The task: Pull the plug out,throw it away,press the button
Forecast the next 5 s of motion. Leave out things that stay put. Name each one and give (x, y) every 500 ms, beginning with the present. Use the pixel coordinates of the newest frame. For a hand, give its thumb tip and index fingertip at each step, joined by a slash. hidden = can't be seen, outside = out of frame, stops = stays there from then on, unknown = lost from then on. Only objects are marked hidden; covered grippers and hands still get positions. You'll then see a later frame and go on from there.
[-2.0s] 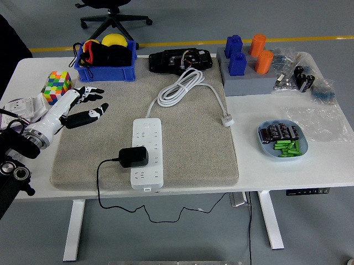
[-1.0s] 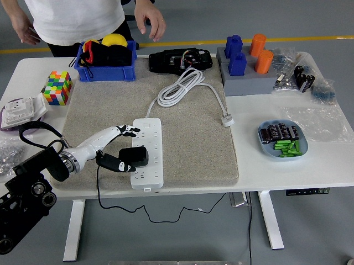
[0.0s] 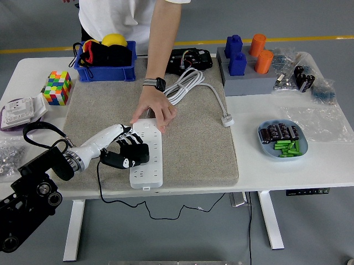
black power adapter plug: (134, 154) (123, 129) (103, 131) (103, 132) (99, 133) stops
black and white robot hand: (139, 163)/(142, 142) (126, 136)/(128, 117) (110, 137)/(108, 120) (111, 139)/(108, 114) (128, 134)/(126, 102) (147, 131)/(149, 113) (142, 128)/(149, 122) (143, 131)/(150, 126) (141, 129)/(148, 127) (139, 129)/(147, 127) (142, 128)/(149, 124)
human hand with watch and ring on the right: (131, 123)/(163, 132) (133, 122)/(164, 133) (147, 115)/(165, 128) (145, 115)/(163, 127) (145, 115)/(163, 127) (145, 115)/(163, 127) (145, 115)/(163, 127) (145, 115)/(163, 127) (145, 116)/(159, 126) stops
human hand on the left: (74, 0)/(69, 2) (74, 6)/(71, 10) (77, 12)/(77, 19) (76, 17)/(75, 23) (71, 22)/(76, 25) (70, 24)/(75, 27) (71, 25)/(75, 28) stops

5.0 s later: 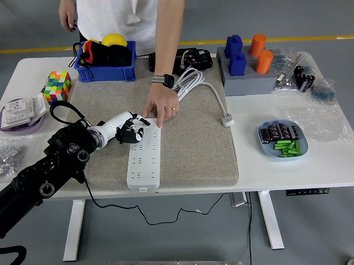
black and white robot hand: (142, 128)/(149, 124) (140, 129)/(148, 126) (141, 126)/(149, 123) (133, 112)/(139, 105) (105, 89)/(107, 75) (60, 105)/(55, 83) (45, 116)/(34, 96) (34, 116)/(20, 97) (29, 123)/(15, 104) (26, 125)/(12, 107) (25, 123)/(11, 105)
human hand with watch and ring on the right: (144, 117)/(160, 127) (143, 117)/(159, 127) (143, 117)/(159, 127) (142, 116)/(160, 127) (139, 114)/(159, 127) (129, 24)/(138, 22) outside outside outside outside outside
human hand on the left: (71, 26)/(74, 30) (72, 26)/(75, 30) (73, 26)/(75, 30) (71, 25)/(73, 29) (64, 21)/(65, 25) outside outside outside outside outside outside

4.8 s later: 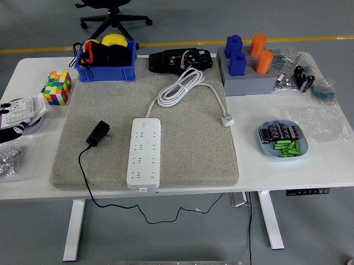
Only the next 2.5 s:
black and white robot hand: (25, 123)/(11, 105) (26, 123)/(12, 104) (27, 122)/(14, 103) (25, 119)/(13, 100) (23, 118)/(11, 98) (23, 117)/(11, 97)

